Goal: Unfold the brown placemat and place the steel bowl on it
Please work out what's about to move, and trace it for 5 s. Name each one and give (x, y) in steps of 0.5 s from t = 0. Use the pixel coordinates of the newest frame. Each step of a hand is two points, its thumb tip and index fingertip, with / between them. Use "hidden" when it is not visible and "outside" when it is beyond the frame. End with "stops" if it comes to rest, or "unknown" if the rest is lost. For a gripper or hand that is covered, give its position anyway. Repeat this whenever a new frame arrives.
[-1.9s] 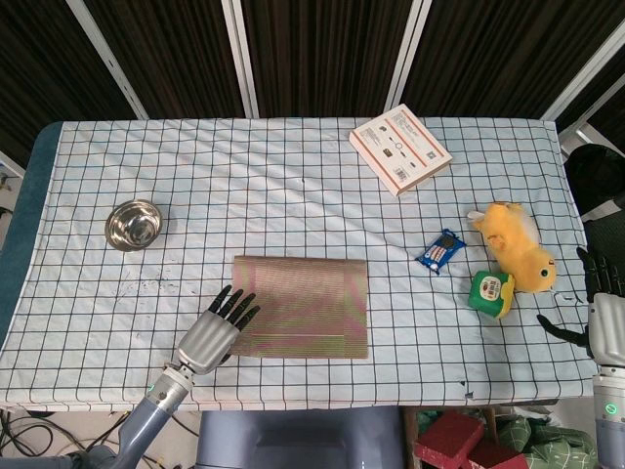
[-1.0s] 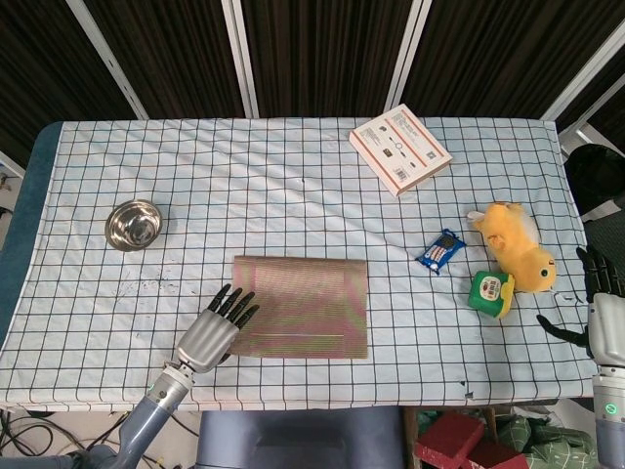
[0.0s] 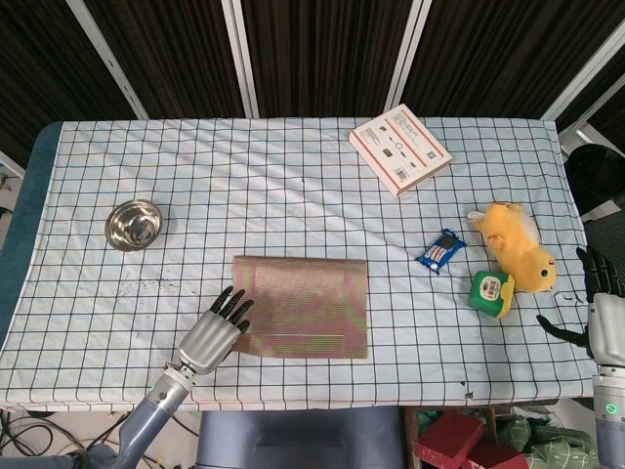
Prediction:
brown placemat: (300, 307) (300, 307) (298, 309) (295, 313) (295, 315) (294, 306) (291, 278) (290, 267) stops
left robot hand: (237, 341)/(248, 325) (238, 341)/(248, 328) (237, 340)/(245, 330) (238, 344)/(244, 335) (244, 321)/(250, 312) (240, 254)/(241, 247) (230, 204)/(230, 193) (225, 197)/(206, 146) (182, 218)/(161, 146) (104, 284)/(79, 210) (65, 328)/(34, 255)
right robot hand: (536, 316)/(577, 248) (536, 316)/(576, 248) (537, 316)/(577, 248) (537, 316)/(578, 248) (538, 315)/(578, 247) (538, 316)/(578, 248) (538, 316)/(578, 249) (539, 316)/(579, 249) (536, 318)/(574, 250) (530, 319)/(563, 250) (506, 326)/(522, 257)

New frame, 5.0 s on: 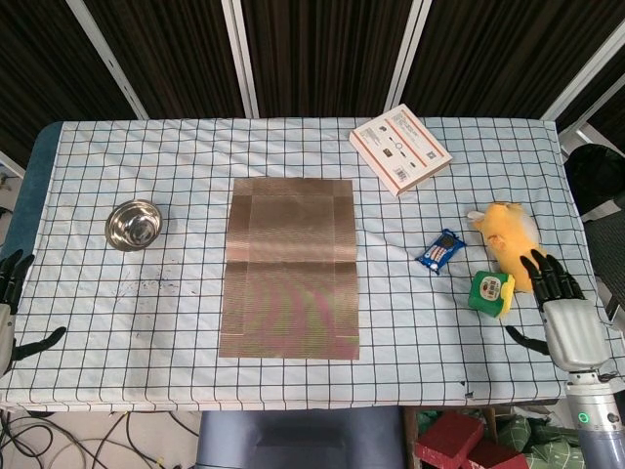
right robot hand: (506, 326)/(522, 257) (439, 335)/(410, 277) (400, 346)/(363, 294) (379, 357)/(340, 308) (372, 363)/(334, 313) (364, 363)/(329, 312) (358, 362)/(326, 310) (351, 360)/(320, 310) (346, 355)/(320, 311) (341, 347)/(333, 330) (339, 343)/(336, 337)

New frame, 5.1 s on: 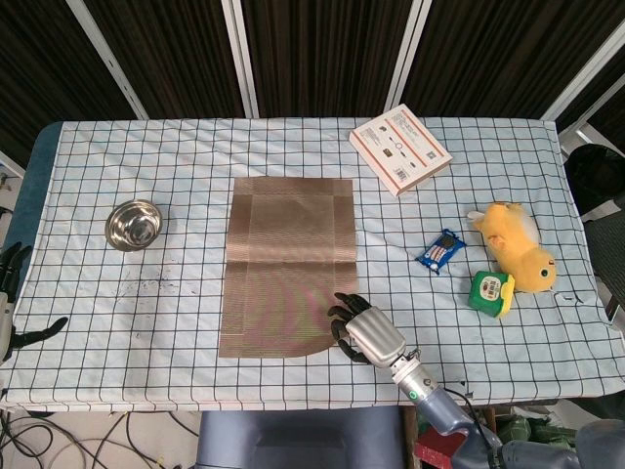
brown placemat: (290, 268) (291, 271) (300, 281) (323, 281) (360, 269) (370, 263) (375, 265) (382, 269) stops
left robot hand: (67, 319)/(32, 246) (70, 319)/(33, 246) (71, 320)/(36, 247) (72, 321)/(38, 248) (73, 322)/(40, 250) (75, 324)/(44, 252) (79, 328)/(52, 255) (86, 327)/(62, 254) (111, 315)/(102, 242) (165, 291)/(182, 223) (219, 274)/(248, 217)
right robot hand: (339, 342)/(336, 337) (341, 346)/(338, 342) (355, 350)/(351, 345) (403, 310)/(400, 304) (453, 251)/(450, 244) (454, 231)/(444, 203) (467, 229)/(453, 180) (506, 249)/(510, 187) (539, 288)/(564, 217) (557, 308)/(601, 241) (558, 304)/(608, 237)

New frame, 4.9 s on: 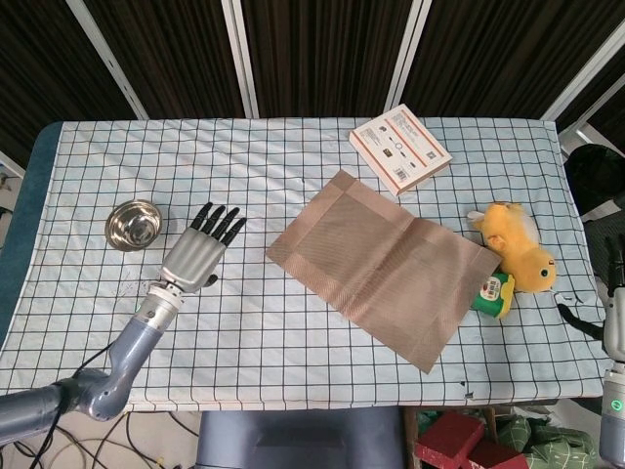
left robot hand: (216, 277)/(245, 219) (231, 262)/(261, 208) (250, 253)/(277, 206) (263, 252)/(288, 207) (273, 254)/(299, 210) (273, 255)/(300, 212) (273, 256)/(299, 217) (282, 254)/(309, 219) (281, 256)/(307, 222) (277, 253)/(296, 224) (285, 249)/(297, 230)

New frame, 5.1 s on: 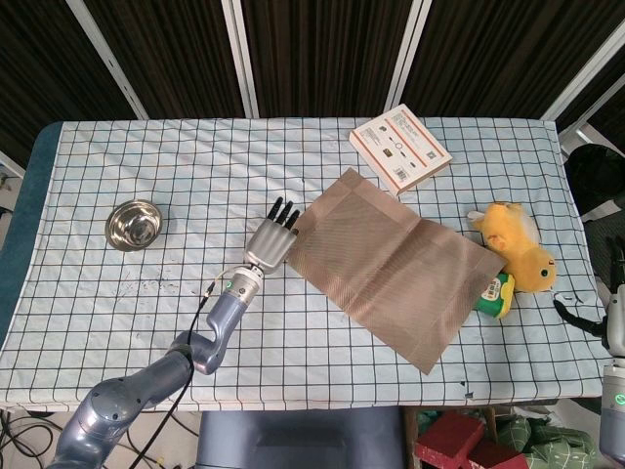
brown placemat: (388, 269) (386, 269) (376, 268) (355, 274) (353, 297) (334, 310) (328, 316) (326, 325) (325, 329) stops
left robot hand: (287, 248)/(297, 232) (289, 244)/(298, 232) (279, 240)/(288, 228) (255, 252)/(264, 239) (254, 308)/(263, 297) (236, 331)/(245, 321) (231, 342)/(241, 332) (235, 365)/(246, 357) (235, 374)/(249, 367) (218, 381)/(261, 351) (184, 327)/(213, 286)

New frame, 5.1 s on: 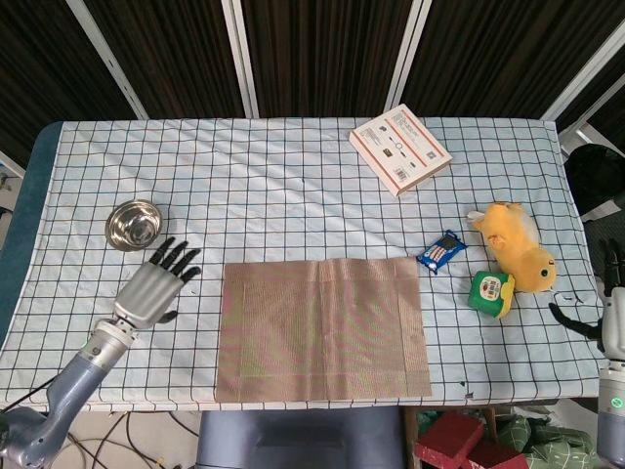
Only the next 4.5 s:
steel bowl: (134, 226) (134, 226) (134, 226) (135, 226) (146, 223) (182, 216) (266, 238) (323, 300) (319, 315) (318, 318)
left robot hand: (177, 313)/(200, 271) (117, 269)/(124, 225) (123, 259)/(121, 225) (135, 246)/(133, 219) (141, 240)/(139, 217) (169, 235)/(174, 216) (248, 258)/(255, 237) (304, 315)/(315, 299) (292, 329)/(312, 305) (252, 313)/(280, 269)
right robot hand: (549, 304)/(600, 240) (548, 304)/(599, 240) (549, 304)/(600, 240) (552, 302)/(604, 240) (553, 302)/(606, 239) (552, 302)/(604, 239) (553, 302)/(606, 239) (556, 300)/(614, 238) (555, 300)/(613, 238) (554, 302)/(609, 239)

